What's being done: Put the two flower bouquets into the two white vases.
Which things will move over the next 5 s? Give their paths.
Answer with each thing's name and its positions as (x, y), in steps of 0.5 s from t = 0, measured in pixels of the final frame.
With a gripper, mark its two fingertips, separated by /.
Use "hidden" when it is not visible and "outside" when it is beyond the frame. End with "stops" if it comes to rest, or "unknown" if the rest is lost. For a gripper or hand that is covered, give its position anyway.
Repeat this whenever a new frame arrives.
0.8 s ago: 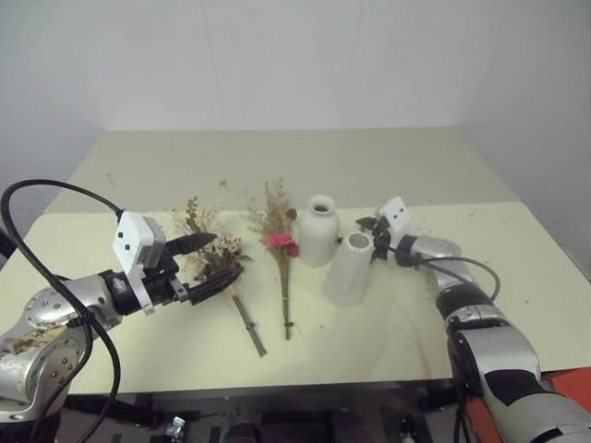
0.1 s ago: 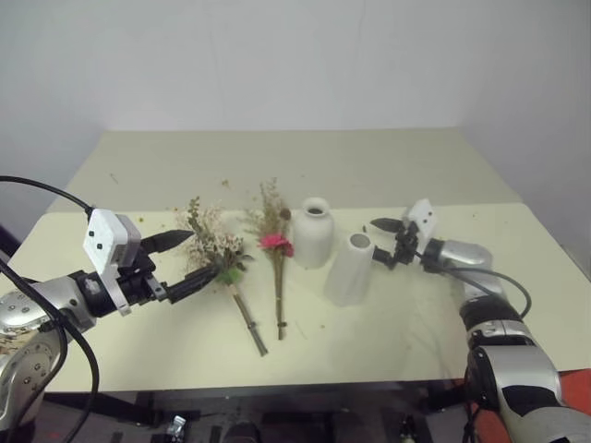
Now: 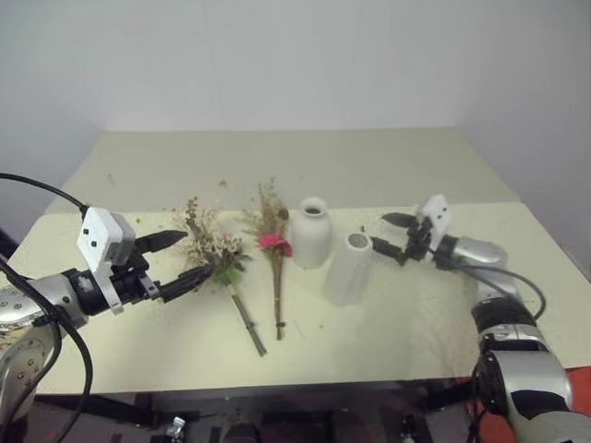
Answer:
white dried flower bouquet: (222, 261) (222, 261) (222, 261) (228, 259) (206, 222) (224, 121) (291, 55) (339, 60) (354, 84) (358, 111) (358, 133)
left gripper: (188, 234)/(215, 268) (213, 257)/(229, 280) (238, 280)/(244, 293) (242, 286)/(242, 293) (209, 254)/(206, 259) (230, 167)/(231, 172) (301, 98)/(305, 102) (344, 107)/(349, 110) (349, 144)/(354, 147) (343, 168)/(351, 175) (323, 185)/(341, 199)
right gripper: (380, 217)/(366, 236) (391, 206)/(381, 237) (402, 195)/(397, 237) (404, 192)/(403, 240) (398, 194)/(400, 242) (394, 193)/(391, 235) (397, 197)/(387, 234) (405, 199)/(391, 235) (408, 200)/(393, 237) stops

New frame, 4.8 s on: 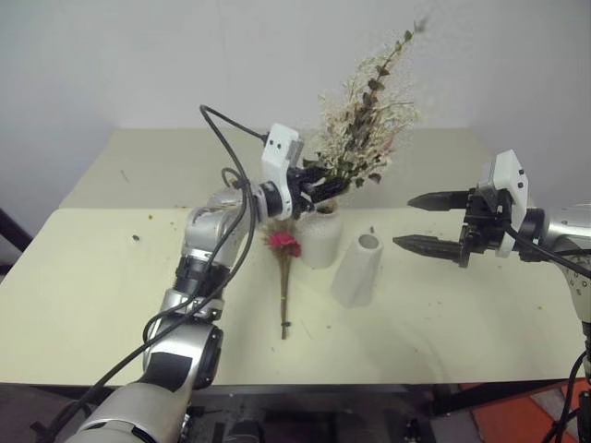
pink flower bouquet: (280, 247) (280, 247) (280, 247) (281, 248) (274, 244) (241, 193) (242, 117) (316, 90) (392, 90) (407, 101) (422, 136)
left gripper: (330, 170)/(349, 183) (313, 208)/(329, 223) (296, 246)/(308, 263) (284, 278)/(291, 293) (275, 277)/(274, 283) (243, 244)/(243, 249) (256, 196)/(260, 201) (326, 173)/(330, 177) (378, 184)/(382, 187) (387, 188)/(392, 192) (373, 200)/(385, 218)
right gripper: (407, 203)/(392, 240) (405, 202)/(394, 241) (403, 201)/(395, 242) (401, 201)/(397, 244) (406, 207)/(404, 251) (414, 215)/(412, 257) (424, 225)/(417, 264) (431, 235)/(420, 271) (437, 238)/(423, 273) stops

